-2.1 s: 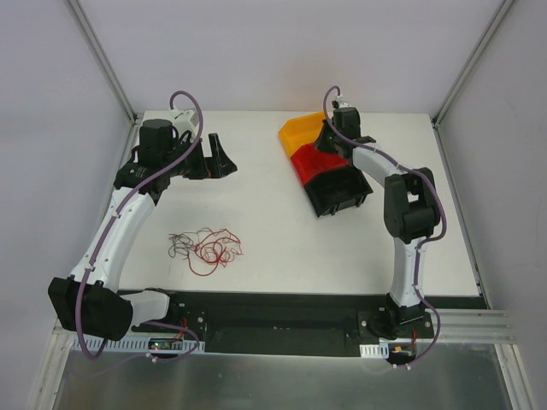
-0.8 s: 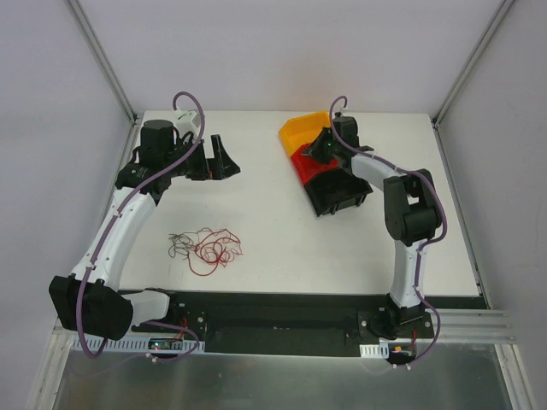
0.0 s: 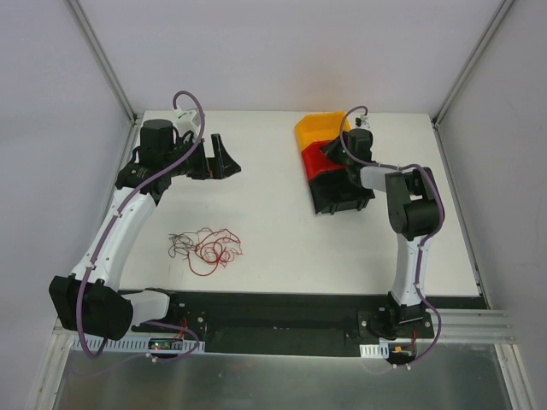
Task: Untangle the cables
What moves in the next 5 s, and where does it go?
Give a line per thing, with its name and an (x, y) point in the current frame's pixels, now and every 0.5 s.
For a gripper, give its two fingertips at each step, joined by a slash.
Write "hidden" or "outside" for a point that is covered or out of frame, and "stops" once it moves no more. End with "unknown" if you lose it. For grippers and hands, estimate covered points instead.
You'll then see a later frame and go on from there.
thick red cable: (212, 252) (212, 252) (212, 252) (212, 252) (212, 252) (217, 252) (246, 232) (287, 215) (300, 211) (305, 211) (310, 200)
thin red wire: (211, 243) (211, 243) (211, 243) (211, 243) (211, 243) (215, 244) (233, 231) (246, 225) (250, 227) (278, 236) (297, 232)
thin red wire: (227, 254) (227, 254) (227, 254) (227, 254) (227, 254) (232, 256) (258, 253) (307, 249) (318, 248) (311, 248) (308, 237)
robot's left gripper: (217, 166)/(240, 166) (217, 167)/(240, 167) (216, 167)/(240, 167) (198, 181)/(223, 177) (193, 223)/(216, 213) (202, 233)/(223, 221) (218, 245)/(230, 237) (218, 241)/(231, 233) (212, 241)/(228, 231) (220, 218)/(239, 211) (268, 226)/(286, 226)
robot's right gripper: (322, 148)/(322, 148) (314, 153)/(316, 154) (314, 153)/(335, 158) (236, 214)/(251, 207) (226, 226)/(233, 223) (228, 236)/(228, 236) (257, 221)/(257, 221) (330, 194)/(330, 194) (346, 188)/(346, 188) (321, 180)/(321, 180) (322, 168)/(322, 168)

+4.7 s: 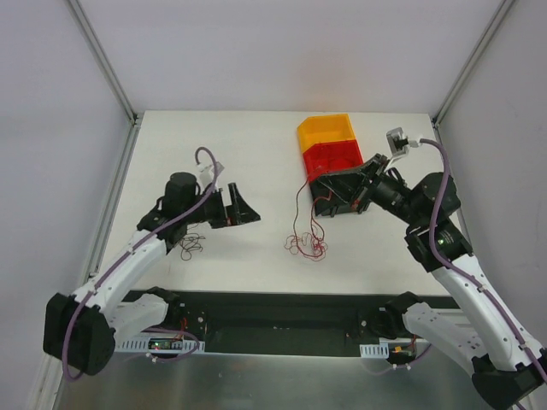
thick red cable: (311, 213) (310, 190) (310, 152) (308, 149) (312, 134) (322, 106) (327, 109) (332, 119) (328, 132) stops
thin red wire: (299, 244) (296, 222) (286, 207) (287, 211) stops
thin red wire: (314, 248) (304, 227) (313, 223) (313, 231) (314, 236) stops
robot's left gripper: (241, 219)/(260, 216) (285, 231)/(297, 230) (251, 231)/(264, 228) (237, 216)/(260, 214) (217, 140)/(245, 148) (212, 148)/(243, 156) (208, 151)/(239, 160) (207, 151)/(238, 159) (209, 151)/(239, 158) stops
robot's right gripper: (320, 176)/(320, 176) (322, 157)/(322, 157) (342, 98)/(342, 98) (319, 116)/(319, 116) (321, 74)/(321, 74) (332, 50)/(332, 50) (341, 50)/(341, 50) (346, 66)/(346, 66) (334, 105)/(334, 105) (324, 131)/(324, 131) (325, 131)/(332, 133)

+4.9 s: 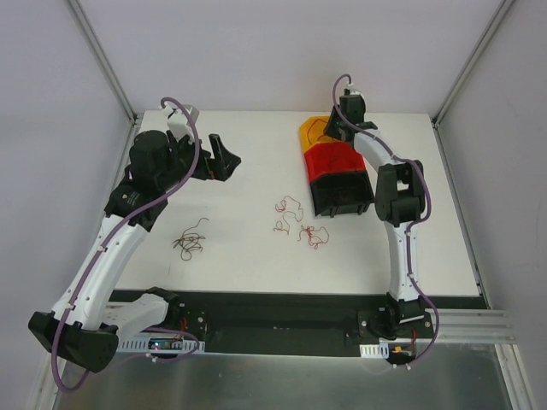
thin red wire: (288, 214) (288, 214) (288, 214) (288, 214) (288, 215) (289, 210) (282, 196) (278, 197) (280, 190) (283, 188) (292, 189)
thin red wire: (314, 236) (314, 236) (314, 236) (314, 236) (315, 235) (314, 233) (302, 243) stops
robot's left gripper: (212, 152)/(240, 158) (214, 153)/(242, 159) (223, 159)/(250, 163) (263, 200)/(281, 197) (277, 216)/(291, 217) (281, 222)/(282, 222) (271, 192)/(272, 192) (267, 189)/(267, 189) (270, 188)/(271, 188) (272, 189)/(273, 190) (258, 187)/(259, 188)
robot's right gripper: (326, 130)/(330, 132) (326, 123)/(342, 127) (303, 171)/(323, 169) (309, 243)/(325, 239) (310, 241)/(318, 240) (315, 240)/(315, 240) (299, 247)/(308, 244) (311, 210)/(327, 214) (300, 192)/(311, 201) (288, 209)/(290, 211) (321, 196)/(322, 197)

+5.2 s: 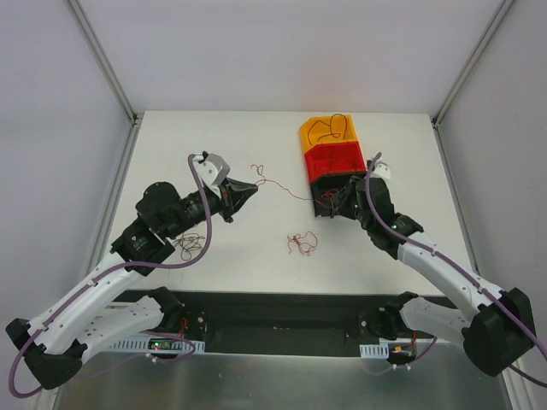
thin red wire: (295, 190) (331, 221) (337, 231) (337, 231) (334, 230) (320, 227) (301, 227) (286, 228) (300, 229) (296, 226) (285, 217)
robot's left gripper: (257, 186)/(258, 186) (254, 183)/(254, 184) (258, 184)/(259, 185) (252, 178)/(268, 195) (252, 178)/(269, 195) (255, 179)/(271, 196) (257, 178)/(274, 197) (246, 173)/(266, 190) (233, 167)/(257, 182) stops
robot's right gripper: (334, 197)/(337, 199) (359, 200)/(367, 204) (357, 203)/(375, 212) (362, 224)/(376, 234) (354, 220)/(367, 227) (354, 216)/(354, 216) (320, 208)/(320, 208) (285, 206)/(286, 206) (302, 217)/(317, 217) (318, 234)/(329, 236) (302, 214)/(302, 214)

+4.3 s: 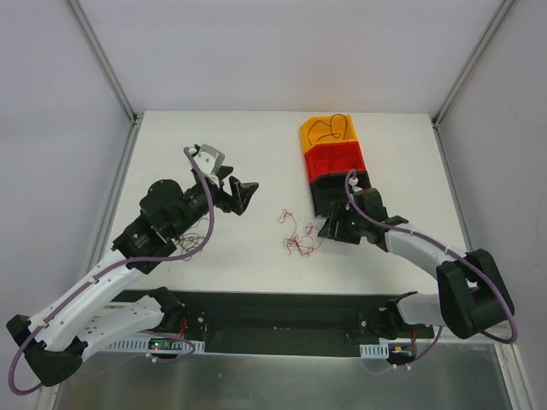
thin red wire: (300, 229) (289, 220) (278, 211) (269, 206) (271, 219) (268, 225) (271, 219) (296, 162) (320, 127) (332, 128) (333, 140)
robot's left gripper: (234, 167)/(258, 183) (236, 168)/(259, 183) (235, 167)/(261, 184) (254, 176)/(274, 191) (267, 185)/(275, 192) (272, 190)/(273, 191) (254, 174)/(255, 175) (224, 167)/(243, 172) (215, 163)/(242, 172) (219, 164)/(246, 174) (221, 165)/(247, 175)
robot's right gripper: (319, 234)/(333, 237) (308, 230)/(308, 230) (290, 186)/(290, 186) (283, 190)/(283, 190) (283, 201)/(283, 201) (277, 205)/(277, 205) (284, 210)/(284, 210) (306, 148)/(306, 148) (335, 83)/(335, 83) (350, 99)/(350, 99) (334, 123)/(334, 123)

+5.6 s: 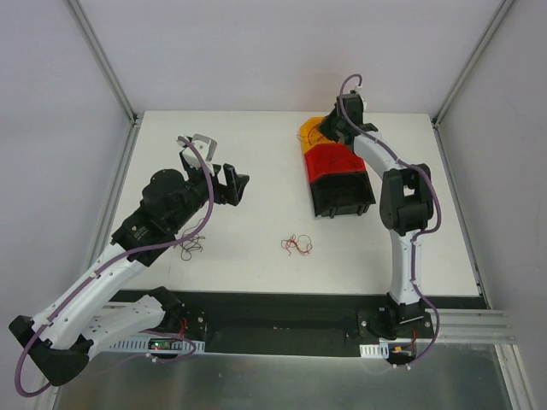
thin red wire: (316, 136) (333, 135) stops
thin red wire: (297, 245) (297, 245) (297, 245) (297, 245) (296, 245) (293, 241) (286, 226) (285, 220) (278, 223) (280, 222) (288, 220)
robot's left gripper: (222, 165)/(248, 176) (224, 166)/(250, 176) (226, 167)/(251, 177) (230, 169)/(255, 179) (259, 182)/(278, 192) (279, 196)/(290, 206) (287, 200)/(294, 209) (292, 205)/(294, 208) (285, 197)/(285, 198) (271, 190)/(284, 206) (275, 192)/(286, 208)
robot's right gripper: (320, 128)/(320, 128) (347, 128)/(347, 128) (331, 130)/(338, 131) (325, 172)/(348, 169) (302, 245)/(312, 242) (298, 234)/(298, 234) (290, 216)/(290, 216) (291, 213)/(291, 213) (286, 215)/(286, 215) (283, 212)/(283, 212) (291, 213)/(291, 213)

